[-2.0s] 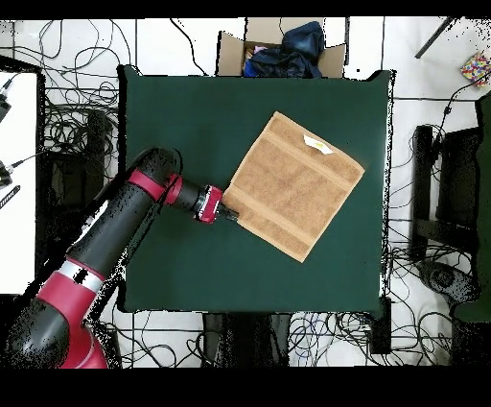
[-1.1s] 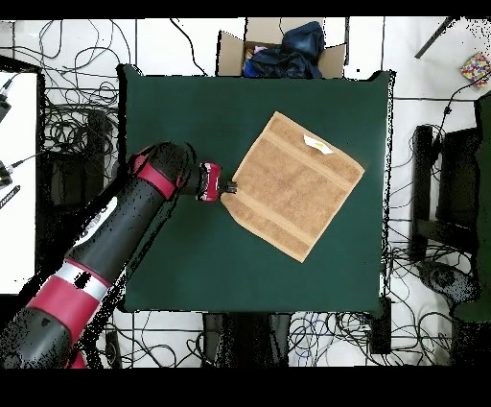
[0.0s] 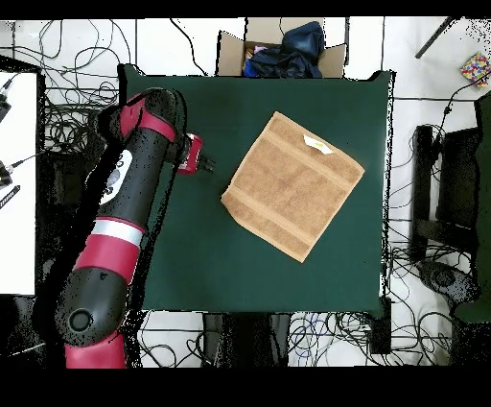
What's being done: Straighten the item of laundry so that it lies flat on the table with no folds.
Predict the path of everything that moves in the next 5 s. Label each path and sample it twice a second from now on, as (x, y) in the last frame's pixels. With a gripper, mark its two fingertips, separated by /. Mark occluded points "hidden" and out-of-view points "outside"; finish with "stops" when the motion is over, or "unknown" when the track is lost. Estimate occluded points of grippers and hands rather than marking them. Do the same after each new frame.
gripper: (214, 169)/(214, 169) (207, 172)/(207, 172) (207, 171)/(207, 171) (207, 171)/(207, 171) (209, 171)/(209, 171) (215, 170)/(215, 170) (222, 169)/(222, 169) (227, 169)/(227, 169) (232, 172)/(232, 172) stops

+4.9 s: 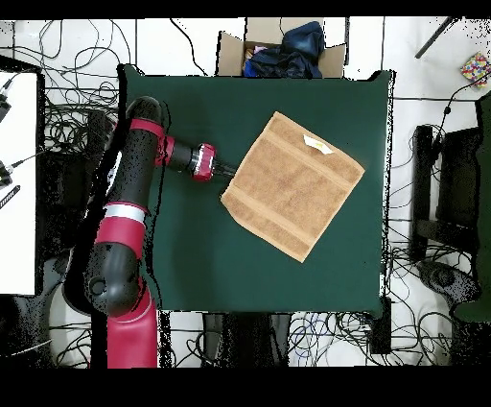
gripper: (233, 174)/(233, 174) (233, 176)/(233, 176) (229, 182)/(229, 182) (225, 185)/(225, 185) (224, 185)/(224, 185) (223, 185)/(223, 185) (223, 185)/(223, 185) (223, 185)/(223, 185) (223, 185)/(223, 185) (220, 184)/(220, 184) (189, 166)/(189, 166)

